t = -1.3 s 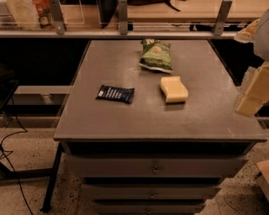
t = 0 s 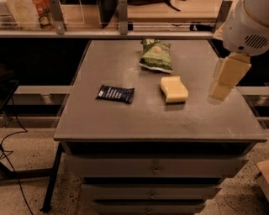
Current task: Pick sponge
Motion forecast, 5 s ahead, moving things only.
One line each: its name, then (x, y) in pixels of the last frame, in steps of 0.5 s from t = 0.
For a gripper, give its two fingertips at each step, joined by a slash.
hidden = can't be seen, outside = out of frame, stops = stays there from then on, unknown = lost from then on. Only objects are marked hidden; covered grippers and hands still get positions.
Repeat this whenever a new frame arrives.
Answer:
yellow sponge: (174, 89) (174, 89) (174, 89) (174, 89) (174, 89) (174, 89) (174, 89) (174, 89) (173, 87) (172, 82) (172, 76)
robot gripper: (214, 103)/(211, 91) (196, 101)/(194, 89) (193, 106)/(191, 94) (198, 113)/(196, 101) (200, 116)/(198, 103) (191, 113)/(189, 100) (181, 107)/(181, 95) (176, 103)/(176, 91) (172, 100)/(173, 88) (170, 98)/(171, 87) (169, 96)/(170, 89)

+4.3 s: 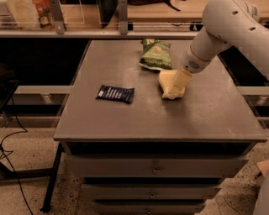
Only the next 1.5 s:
yellow sponge: (172, 84) (172, 78) (170, 73) (171, 72)
robot gripper: (171, 99)/(171, 87) (170, 97)/(170, 89) (169, 92)/(169, 87) (171, 90)/(170, 86)

